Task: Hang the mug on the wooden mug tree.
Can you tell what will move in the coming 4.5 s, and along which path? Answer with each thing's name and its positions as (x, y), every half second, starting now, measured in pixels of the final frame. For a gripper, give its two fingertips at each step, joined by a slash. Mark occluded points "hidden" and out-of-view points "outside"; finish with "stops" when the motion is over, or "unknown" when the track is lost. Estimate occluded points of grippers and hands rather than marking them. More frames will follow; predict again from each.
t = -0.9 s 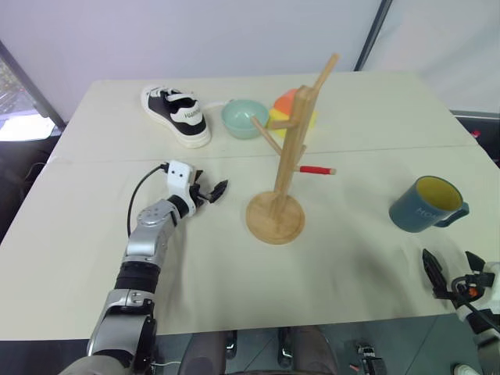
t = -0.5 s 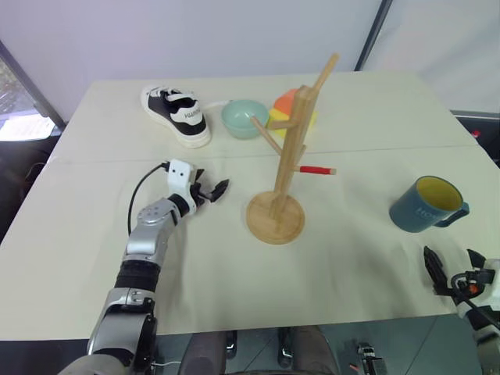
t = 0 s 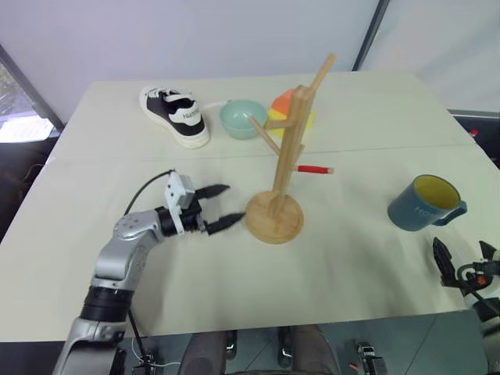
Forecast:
blue mug with yellow interior: (427, 204) (427, 204) (425, 202) (422, 203) (382, 202) (348, 204) (331, 209) (316, 203) (304, 198) (299, 197)
left gripper: (230, 187)/(246, 213) (248, 219)/(256, 256) (259, 239)/(262, 282) (261, 237)/(264, 280) (243, 197)/(252, 235) (230, 166)/(243, 203) (232, 162)/(245, 202) (237, 166)/(249, 204) (236, 164)/(249, 203) (185, 159)/(210, 173)
right gripper: (435, 237)/(480, 241) (437, 228)/(480, 232) (435, 221)/(475, 223) (434, 213)/(453, 212) (390, 190)/(393, 184) (350, 176)/(349, 168) (330, 173)/(329, 165) (316, 170)/(316, 162) (325, 162)/(335, 138) (363, 177)/(377, 171)

